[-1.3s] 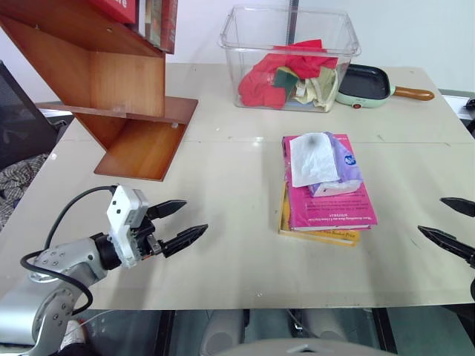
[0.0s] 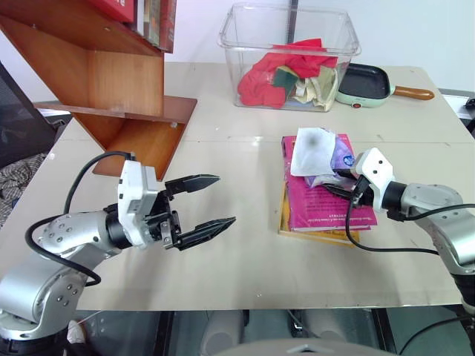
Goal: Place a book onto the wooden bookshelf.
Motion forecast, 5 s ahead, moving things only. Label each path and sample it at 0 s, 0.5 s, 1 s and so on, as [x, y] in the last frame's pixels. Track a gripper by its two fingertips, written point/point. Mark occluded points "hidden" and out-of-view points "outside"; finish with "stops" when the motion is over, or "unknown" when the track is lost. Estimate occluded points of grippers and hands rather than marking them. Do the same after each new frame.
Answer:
purple tissue pack with white tissue: [324, 159] [353, 160] [390, 164] [420, 169] stops
pink book: [327, 182] [327, 182] [327, 182] [327, 182] [318, 183] [307, 184] [307, 184] [307, 184] [307, 184] [303, 175] [270, 102]
left gripper: [220, 178]/[236, 218] [225, 176]/[241, 216] [232, 175]/[247, 214] [232, 178]/[247, 215] [220, 187]/[238, 222] [209, 185]/[227, 222] [234, 180]/[239, 199] [262, 173]/[255, 182] [293, 175]/[286, 186] [280, 173]/[275, 179] [237, 103]/[234, 115]
right gripper: [332, 170]/[321, 184] [346, 171]/[339, 177] [364, 169]/[358, 173] [373, 170]/[370, 172] [353, 174]/[352, 178] [342, 178]/[341, 182] [370, 185]/[361, 209] [397, 191]/[380, 231] [408, 194]/[387, 234] [411, 197]/[389, 238] [392, 178]/[373, 216]

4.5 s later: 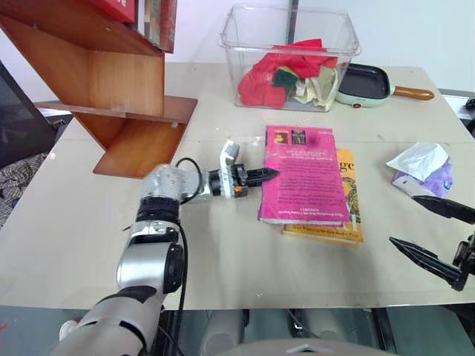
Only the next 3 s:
pink book: [303, 175] [270, 102] [197, 69] [108, 88] [95, 97] [95, 103] [95, 103]
left gripper: [280, 173]/[275, 179] [237, 103]/[234, 115] [156, 66]/[156, 82] [72, 78]/[74, 96] [63, 89]/[71, 114] [109, 118]/[124, 151] [226, 177]/[239, 198]
right gripper: [411, 197]/[389, 238] [392, 178]/[373, 216] [377, 158]/[360, 196] [371, 140]/[355, 183] [372, 132]/[357, 178] [381, 138]/[365, 179] [401, 166]/[380, 197]

